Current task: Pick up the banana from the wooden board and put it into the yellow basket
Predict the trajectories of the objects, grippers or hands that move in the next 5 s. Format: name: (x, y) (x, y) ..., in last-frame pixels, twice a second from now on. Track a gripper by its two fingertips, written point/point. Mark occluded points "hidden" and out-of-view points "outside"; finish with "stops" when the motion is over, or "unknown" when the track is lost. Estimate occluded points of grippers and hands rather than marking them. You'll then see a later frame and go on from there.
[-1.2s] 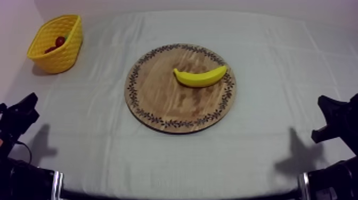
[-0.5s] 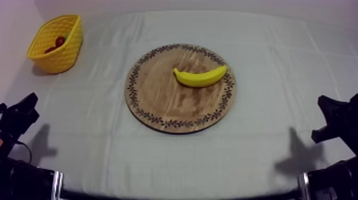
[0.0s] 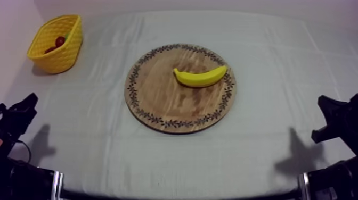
yellow banana: (200, 78) (200, 78) (200, 78) (200, 78) (200, 78) (200, 78) (200, 78) (201, 79) (202, 80) (166, 49) (130, 18)
robot's left gripper: (35, 97)/(35, 97) (32, 80)/(32, 80) (36, 26)/(36, 26) outside (168, 20)/(168, 20) (178, 38)/(192, 58) (184, 53)/(199, 77) (194, 67)/(206, 90) (199, 69)/(209, 86) (195, 66)/(201, 74) (145, 14)/(154, 20)

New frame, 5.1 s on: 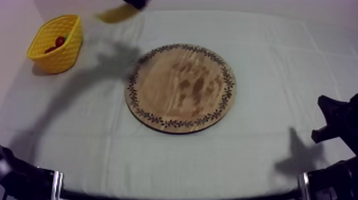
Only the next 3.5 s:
yellow banana: (123, 12) (77, 15) (41, 17) hidden hidden hidden hidden hidden
robot's left gripper: (127, 1)/(136, 5) outside (38, 8)/(52, 8) (25, 4)/(49, 2) (9, 10)/(24, 5) (8, 41)/(9, 41) (34, 90)/(34, 90) (33, 98)/(33, 98)

